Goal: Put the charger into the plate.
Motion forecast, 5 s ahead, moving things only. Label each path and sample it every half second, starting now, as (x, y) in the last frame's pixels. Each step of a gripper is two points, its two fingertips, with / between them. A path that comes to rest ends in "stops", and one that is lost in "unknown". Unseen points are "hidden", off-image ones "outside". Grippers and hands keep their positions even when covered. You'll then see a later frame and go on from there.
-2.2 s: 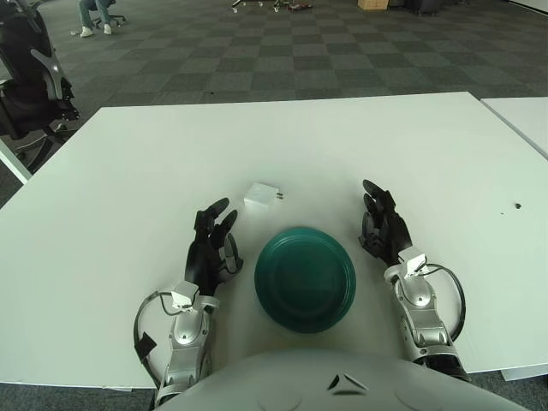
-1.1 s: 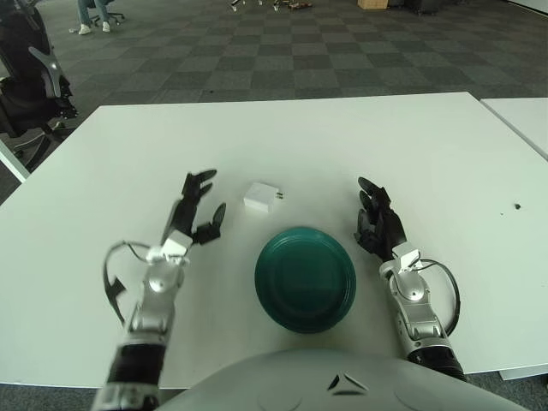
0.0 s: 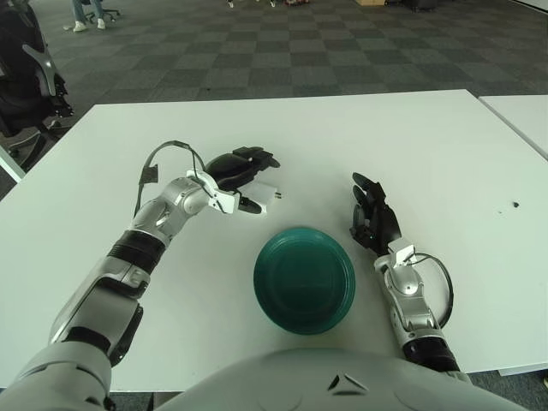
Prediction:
white charger: (261, 197) (261, 197) (261, 197) (261, 196) (263, 194) (264, 192) (260, 190) (252, 189) (258, 189) (274, 195) (289, 219)
left gripper: (259, 211)/(279, 165) (258, 215)/(280, 175) (258, 215)/(278, 179) (259, 214)/(274, 182) (262, 212)/(276, 182) (266, 209)/(277, 182) (261, 207)/(273, 183) (250, 204)/(267, 185) (256, 204)/(273, 184) (271, 214)/(291, 192) (283, 241)/(310, 222)
right gripper: (357, 205)/(354, 174) (355, 205)/(353, 174) (354, 206)/(352, 175) (353, 207)/(349, 176) (353, 208)/(349, 177) (353, 208)/(349, 178) (353, 206)/(351, 176) (354, 203)/(354, 174) (353, 201)/(352, 172) (349, 201)/(348, 173) (346, 202)/(343, 176)

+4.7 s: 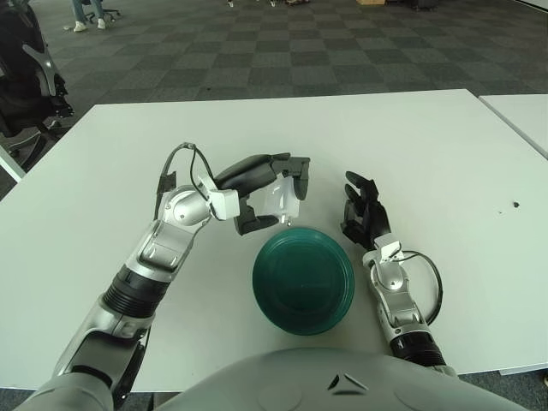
white charger: (282, 199) (295, 233) (299, 251) (303, 268) (304, 280) (300, 279) (298, 288) stops
left gripper: (277, 220)/(301, 199) (287, 255)/(317, 237) (290, 271)/(322, 256) (293, 286)/(327, 275) (293, 296)/(328, 288) (289, 295)/(321, 288) (299, 311)/(341, 276) (301, 309)/(343, 272) (286, 267)/(310, 224) (272, 225)/(276, 175) (248, 199)/(237, 148)
right gripper: (348, 201)/(347, 173) (345, 203)/(341, 178) (343, 210)/(335, 188) (340, 217)/(329, 199) (339, 220)/(325, 202) (334, 212)/(320, 192) (332, 208)/(320, 187) (333, 205)/(321, 184) (333, 206)/(323, 183) (333, 207)/(324, 182) (335, 207)/(327, 181)

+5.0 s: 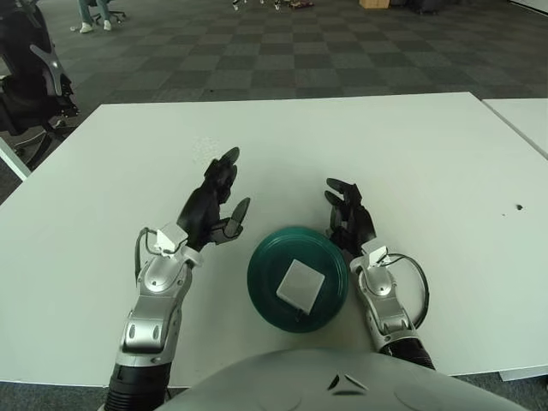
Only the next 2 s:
left gripper: (248, 199)/(237, 148) (238, 220)/(223, 172) (239, 233)/(221, 187) (233, 229)/(210, 189) (228, 226)/(202, 191)
right gripper: (335, 207)/(327, 181) (338, 204)/(330, 177) (345, 200)/(340, 175) (352, 200)/(347, 174) (357, 199)/(353, 174)

